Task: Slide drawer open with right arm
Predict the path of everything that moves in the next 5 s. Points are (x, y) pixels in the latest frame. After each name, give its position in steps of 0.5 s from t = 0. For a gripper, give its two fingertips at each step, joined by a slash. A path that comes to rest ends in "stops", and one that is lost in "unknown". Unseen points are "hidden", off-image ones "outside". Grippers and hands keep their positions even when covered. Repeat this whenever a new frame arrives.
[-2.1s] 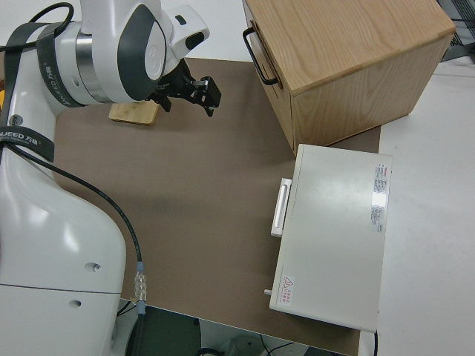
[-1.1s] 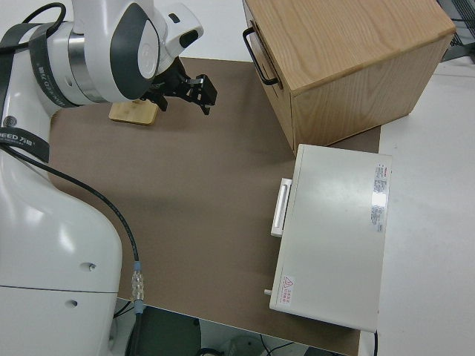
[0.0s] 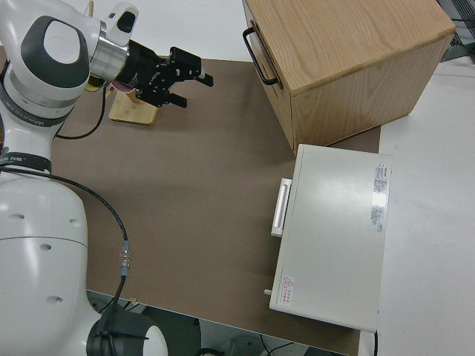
wooden drawer with black handle: (306, 47) (306, 47) (306, 47) (306, 47) (306, 47) (306, 47) (287, 55) (267, 64) (247, 72) (238, 75) (229, 78)
small green box: hidden hidden hidden hidden hidden hidden hidden hidden (231, 93) (220, 97) (210, 100)
robot's right gripper: (214, 84)/(188, 104) (211, 69)/(199, 95) (219, 50)/(216, 80) (234, 44)/(237, 70) (255, 44)/(260, 68) (263, 49)/(264, 55) (260, 50)/(261, 55) (229, 62)/(230, 67) (197, 76)/(199, 80) (177, 83)/(179, 87) (172, 84)/(174, 88)

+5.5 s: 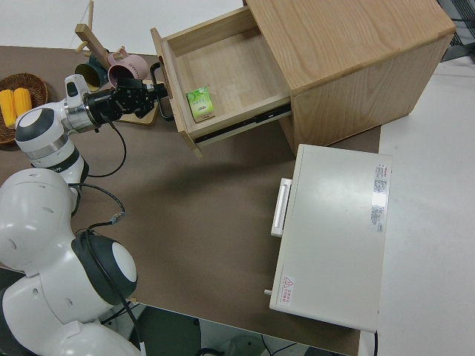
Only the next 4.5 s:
robot's right gripper: (165, 87)/(167, 91) (164, 86)/(167, 91) (148, 78)/(160, 99) (142, 79)/(155, 102) (125, 89)/(134, 110) (129, 90)/(122, 108) (150, 89)/(127, 97) (182, 93)/(148, 89) (200, 98)/(163, 88) (214, 99)/(175, 92)

